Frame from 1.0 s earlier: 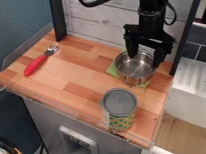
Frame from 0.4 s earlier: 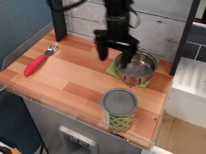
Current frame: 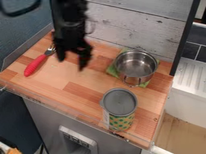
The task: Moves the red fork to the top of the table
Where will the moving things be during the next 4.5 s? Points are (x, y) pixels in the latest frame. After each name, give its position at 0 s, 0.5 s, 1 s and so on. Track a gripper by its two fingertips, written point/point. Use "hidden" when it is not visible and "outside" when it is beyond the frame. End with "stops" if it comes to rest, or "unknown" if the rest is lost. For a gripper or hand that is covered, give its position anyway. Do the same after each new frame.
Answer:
red-handled fork: (40, 60) (40, 60) (40, 60) (40, 60) (40, 60) (40, 60) (40, 61) (59, 52) (84, 60) (93, 64)
black robot gripper: (61, 61)/(81, 70) (24, 60)/(42, 64) (15, 59)/(34, 63) (16, 60)/(35, 63) (21, 62)/(40, 66) (27, 65)/(44, 69) (30, 67)/(40, 69) (47, 57)/(58, 61) (73, 65)/(84, 69) (81, 70)/(92, 74)

